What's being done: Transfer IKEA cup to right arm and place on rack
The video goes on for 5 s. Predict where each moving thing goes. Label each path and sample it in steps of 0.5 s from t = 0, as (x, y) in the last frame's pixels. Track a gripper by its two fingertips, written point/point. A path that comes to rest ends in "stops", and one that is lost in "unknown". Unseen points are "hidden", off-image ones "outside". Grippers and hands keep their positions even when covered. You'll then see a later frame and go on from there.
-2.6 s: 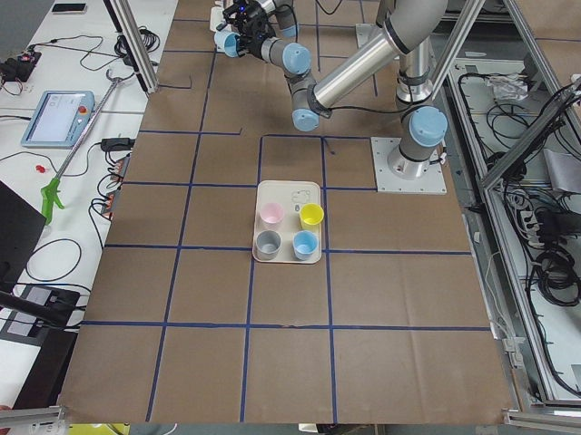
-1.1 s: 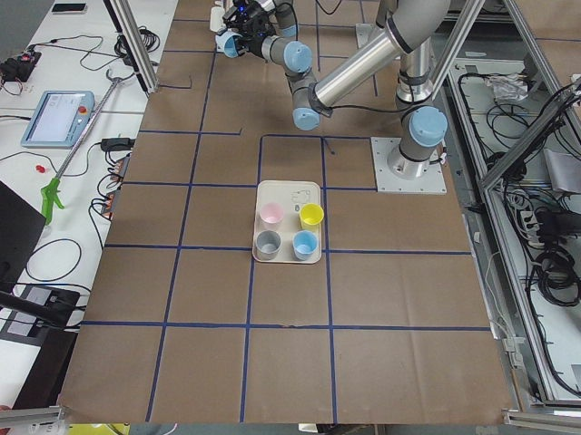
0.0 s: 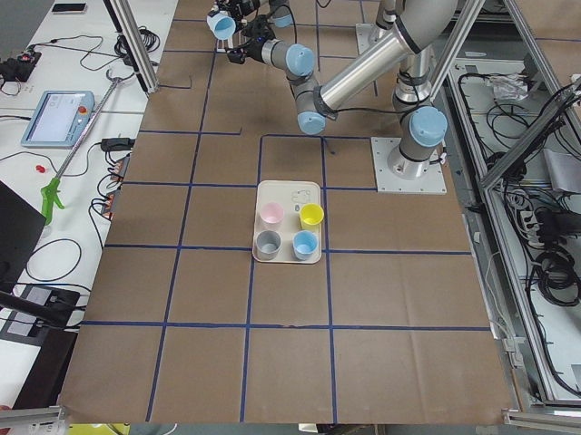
light blue cup: (221, 25) hidden hidden hidden hidden hidden hidden hidden hidden (219, 1) (219, 1)
robot's left gripper: (227, 49)/(244, 34) (226, 72)/(242, 52) (218, 78)/(230, 55) (220, 74)/(225, 50) (250, 79)/(249, 58) (262, 82)/(260, 63) (265, 76)/(264, 57) stops
robot's right gripper: (211, 19)/(218, 35) (206, 4)/(209, 16) outside outside outside outside outside outside stops

